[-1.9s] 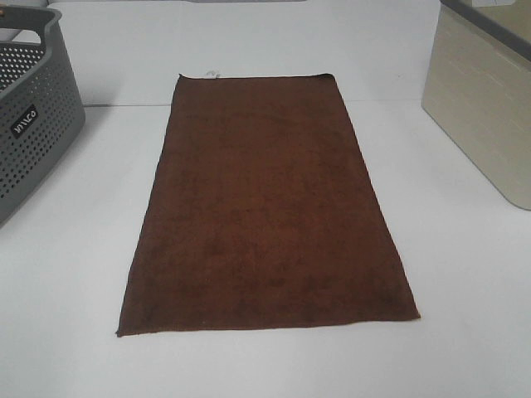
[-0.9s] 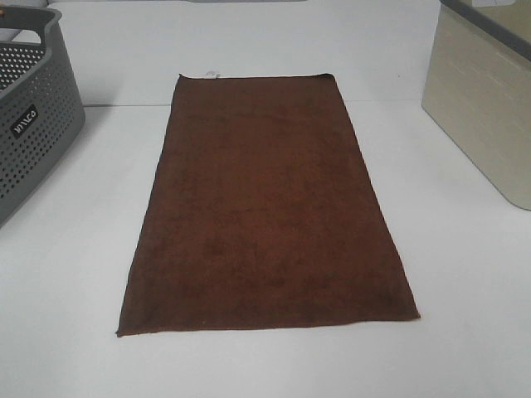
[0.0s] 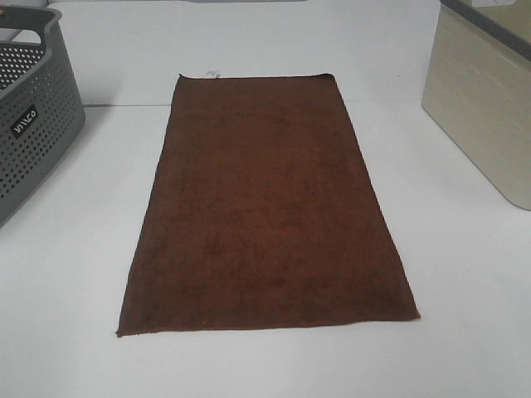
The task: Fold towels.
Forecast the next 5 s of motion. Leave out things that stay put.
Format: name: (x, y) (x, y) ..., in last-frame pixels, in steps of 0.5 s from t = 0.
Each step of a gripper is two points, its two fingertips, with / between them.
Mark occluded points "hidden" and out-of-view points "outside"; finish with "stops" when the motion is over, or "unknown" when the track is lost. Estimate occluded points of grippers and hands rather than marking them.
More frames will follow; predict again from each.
brown towel: (265, 212) (265, 212) (265, 212) (265, 212) (265, 212) (265, 212) (265, 212) (265, 212) (265, 212) (265, 212) (264, 230)
left gripper: outside outside outside outside outside outside (96, 232)/(51, 260) (120, 258)/(78, 285) (141, 274)/(113, 294) (155, 281)/(148, 291) (143, 312)/(142, 320)
right gripper: outside outside outside outside outside (504, 272)/(529, 286) (456, 274)/(516, 287) (406, 276)/(467, 291) (387, 278)/(425, 291) (378, 281)/(390, 288) (387, 311)/(390, 317)

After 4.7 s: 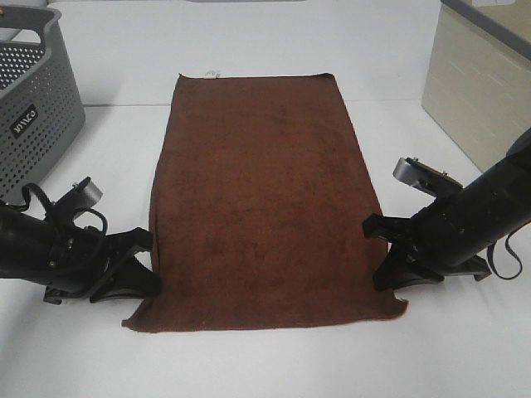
brown towel: (265, 212) (264, 239) (262, 256) (259, 205) (258, 179) (258, 156) (259, 145) (260, 148) (260, 153) stops
left gripper: (160, 284)/(159, 290) (134, 326)/(133, 335) (116, 348)/(114, 357) (144, 230)/(143, 236) (160, 143)/(158, 149) (178, 91)/(174, 96) (179, 82)/(174, 87) (187, 87)/(174, 94) (202, 82)/(161, 97) (199, 90)/(157, 108) (196, 122)/(155, 149)
right gripper: (375, 282)/(378, 287) (393, 325)/(396, 332) (404, 348)/(408, 356) (375, 230)/(377, 237) (350, 146)/(354, 151) (340, 96)/(345, 100) (341, 88)/(346, 92) (337, 99)/(351, 102) (320, 99)/(366, 105) (322, 103)/(371, 114) (331, 130)/(383, 144)

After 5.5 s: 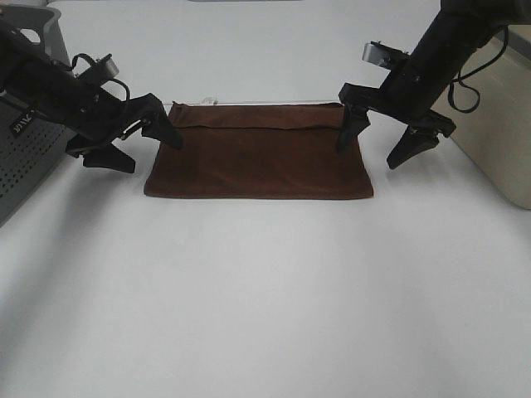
brown towel: (260, 153) (260, 153) (260, 153) (261, 154) (261, 159) (251, 195) (249, 170) (246, 160) stops
left gripper: (181, 146)/(134, 169) (181, 149)/(136, 171) (180, 162)/(146, 178) (188, 174)/(163, 180) (172, 184)/(168, 186) (147, 234)/(141, 236) (150, 168)/(146, 171) (156, 143)/(151, 147) (164, 146)/(143, 155) (174, 144)/(125, 164) (169, 150)/(144, 163)
right gripper: (339, 149)/(391, 165) (335, 154)/(385, 169) (335, 172)/(377, 182) (337, 175)/(365, 174) (352, 187)/(357, 187) (361, 225)/(367, 224) (355, 160)/(360, 161) (344, 148)/(349, 149) (333, 150)/(357, 154) (321, 138)/(378, 148) (321, 140)/(378, 150)

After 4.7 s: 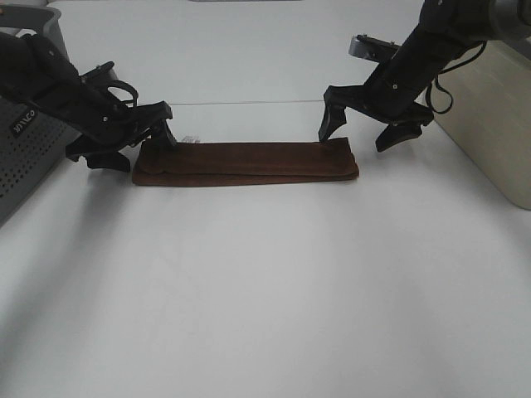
brown towel: (246, 163) (248, 163) (249, 160) (250, 157) (253, 155) (260, 157) (260, 157) (263, 155) (271, 157) (276, 158) (276, 158)
left gripper: (175, 146)/(130, 168) (164, 154)/(157, 159) (195, 138)/(190, 142) (230, 120)/(224, 124) (268, 100)/(255, 109) (285, 65)/(254, 87) (208, 57)/(178, 77) (204, 60)/(174, 79) (191, 53)/(158, 68) (163, 41)/(126, 50) (90, 49)/(43, 49)
right gripper: (321, 138)/(378, 148) (321, 141)/(378, 151) (325, 130)/(384, 141) (328, 118)/(390, 131) (330, 109)/(394, 124) (308, 98)/(367, 122) (217, 99)/(260, 136) (244, 117)/(289, 149) (273, 117)/(324, 140) (306, 111)/(365, 126) (336, 93)/(404, 106)

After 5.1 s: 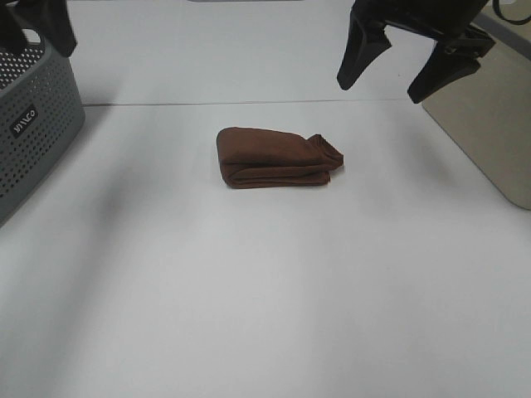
right gripper: (343, 87)/(413, 100) (427, 169)/(516, 173) outside outside outside outside outside outside outside outside outside

